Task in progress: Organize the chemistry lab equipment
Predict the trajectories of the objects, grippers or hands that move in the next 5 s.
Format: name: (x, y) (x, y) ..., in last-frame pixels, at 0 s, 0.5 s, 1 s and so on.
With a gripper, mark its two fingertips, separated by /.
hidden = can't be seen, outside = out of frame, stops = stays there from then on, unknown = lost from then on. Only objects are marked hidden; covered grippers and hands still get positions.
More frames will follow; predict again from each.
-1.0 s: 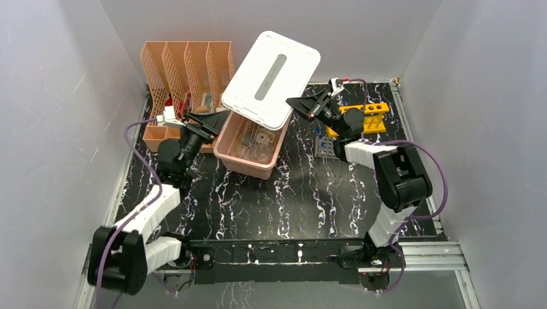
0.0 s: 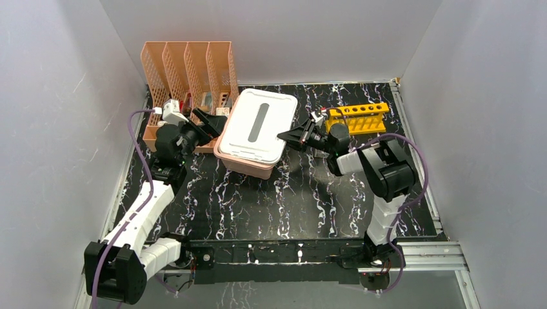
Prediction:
robot's left gripper: (209, 125)/(225, 116) (211, 126)/(227, 118) (211, 126)/(227, 117) (212, 125)/(228, 117) (214, 126)/(229, 117) (214, 126)/(229, 118) (216, 127)/(231, 118) (219, 123)/(235, 115) (227, 122)/(241, 114) (229, 121)/(242, 112) (226, 113)/(241, 107)
robot's right gripper: (277, 136)/(277, 137) (278, 136)/(277, 137) (269, 141)/(270, 146) (272, 143)/(272, 144) (275, 139)/(276, 141) (275, 136)/(276, 139) (280, 133)/(283, 137) (289, 137)/(292, 142) (292, 140)/(295, 143) (293, 140)/(294, 141) (277, 121)/(277, 121)

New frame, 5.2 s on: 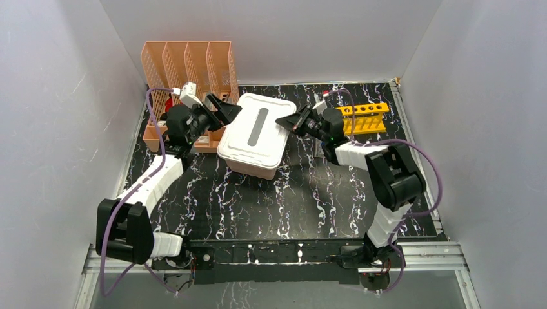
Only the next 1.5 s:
white lid with grey stripe: (257, 130) (257, 130) (264, 131) (271, 131)
pink plastic bin: (256, 137) (257, 137) (263, 138) (271, 139)
robot's left gripper: (226, 113)/(241, 107) (224, 131)/(240, 124) (233, 134)/(247, 127) (235, 140)/(252, 133)
robot's right gripper: (277, 120)/(277, 120) (282, 116)/(282, 116) (299, 115)/(299, 115) (302, 114)/(302, 114)

